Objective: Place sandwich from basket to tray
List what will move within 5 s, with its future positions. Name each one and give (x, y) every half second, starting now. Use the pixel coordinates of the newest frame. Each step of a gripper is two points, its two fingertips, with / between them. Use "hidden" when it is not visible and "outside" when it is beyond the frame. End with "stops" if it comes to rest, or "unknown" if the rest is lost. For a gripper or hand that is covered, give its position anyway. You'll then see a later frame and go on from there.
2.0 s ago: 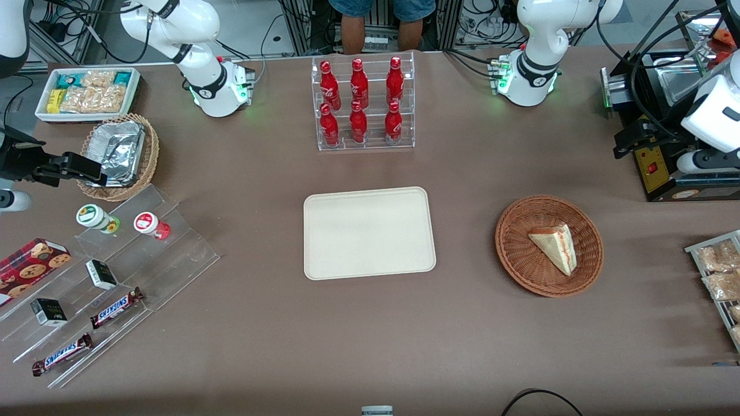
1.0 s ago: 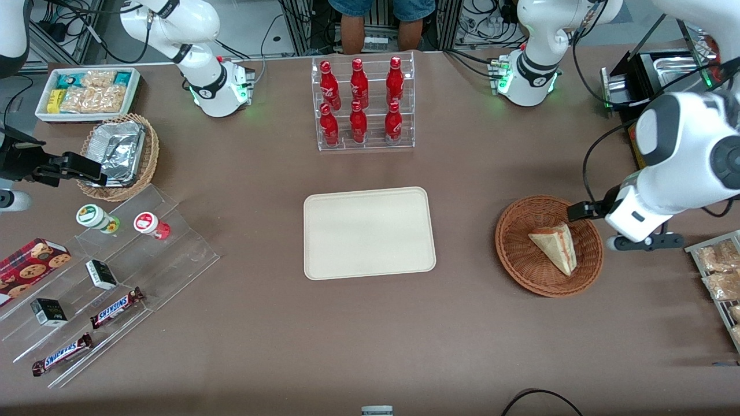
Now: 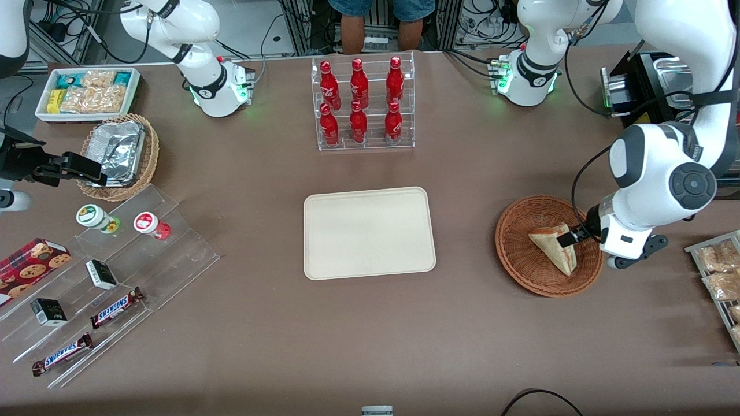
triangular sandwich: (556, 246) (556, 246) (556, 246) (556, 246) (555, 245) (529, 243) (468, 244) (410, 244) (385, 243) (376, 240) (369, 234)
gripper: (561, 242)/(590, 226) (555, 243)/(579, 224) (550, 243)/(573, 225) (545, 246)/(565, 228) (555, 240)/(562, 234) (529, 234)/(534, 232) (463, 227)/(469, 226) (401, 227)/(407, 227) (381, 228)/(387, 227) (374, 226)/(379, 225) (364, 219)/(370, 218)

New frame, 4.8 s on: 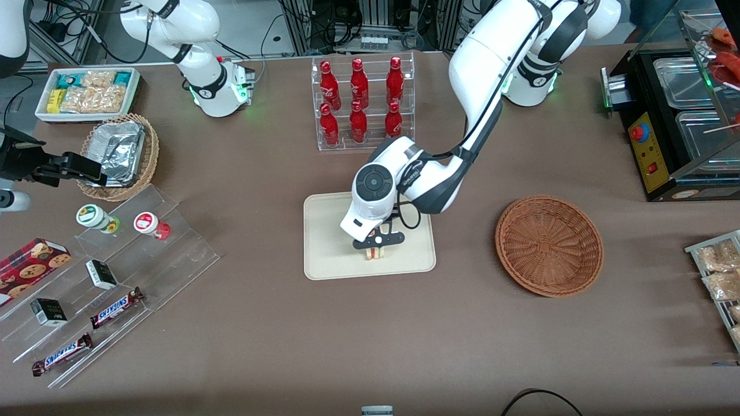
gripper: (371, 223)/(376, 222) (362, 217)/(367, 216) (367, 224)/(373, 223) (369, 226)/(375, 225) (370, 225)/(375, 224) (369, 226)/(381, 224) (358, 229)/(389, 223) (355, 216)/(389, 210) (407, 234)/(444, 225) (478, 232)/(519, 228) (552, 206)/(595, 208)

